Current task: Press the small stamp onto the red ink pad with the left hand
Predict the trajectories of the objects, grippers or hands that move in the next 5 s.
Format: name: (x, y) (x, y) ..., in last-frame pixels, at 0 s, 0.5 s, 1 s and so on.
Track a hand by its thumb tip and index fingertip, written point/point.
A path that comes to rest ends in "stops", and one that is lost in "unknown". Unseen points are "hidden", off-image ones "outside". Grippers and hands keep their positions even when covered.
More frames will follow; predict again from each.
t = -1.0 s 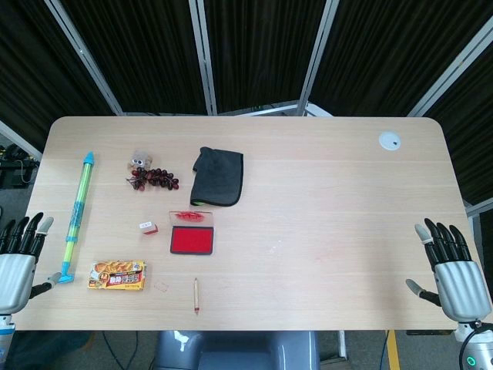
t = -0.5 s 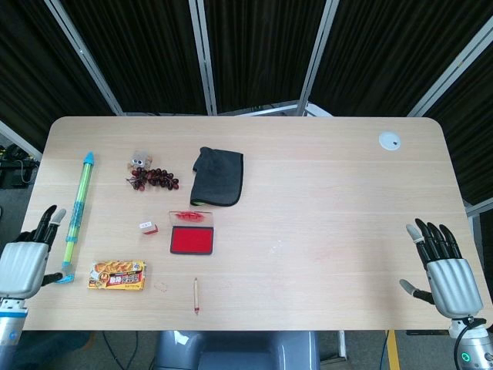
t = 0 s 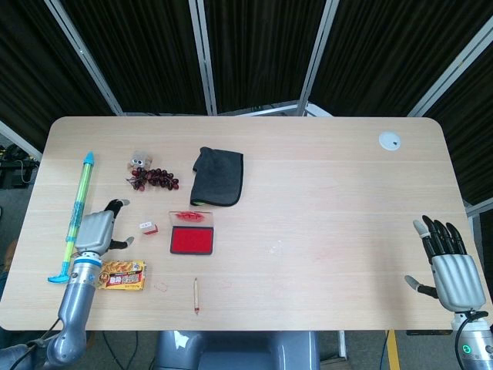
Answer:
small white and red stamp: (149, 228) (149, 228) (149, 228) (149, 228) (149, 227) (157, 222) (177, 231) (183, 236) (187, 238) (190, 240) (186, 230)
left robot hand: (132, 238)/(128, 202) (143, 234)/(138, 216) (147, 232)/(143, 216) (150, 231)/(146, 220) (151, 230)/(147, 220) (157, 225)/(154, 214) (178, 235)/(178, 222) (183, 240)/(184, 228) (188, 241)/(189, 231) (192, 244)/(193, 234) (187, 234)/(187, 223)
right robot hand: (405, 277)/(414, 221) (408, 275)/(417, 220) (410, 275)/(420, 220) (411, 274)/(422, 219) (411, 274)/(423, 218) (410, 274)/(421, 219) (410, 274)/(421, 218) (413, 273)/(425, 218) stops

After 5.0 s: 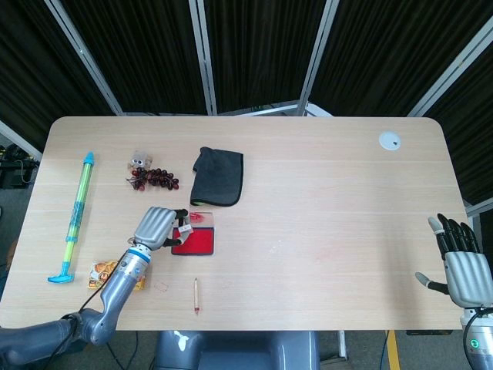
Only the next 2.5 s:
small white and red stamp: (186, 230) (151, 225) (147, 232) (152, 238) stops
left robot hand: (187, 234)/(187, 223) (151, 228)/(151, 217) (148, 235)/(147, 224) (152, 241)/(153, 225) (135, 241)/(134, 208) (110, 237)/(106, 190)

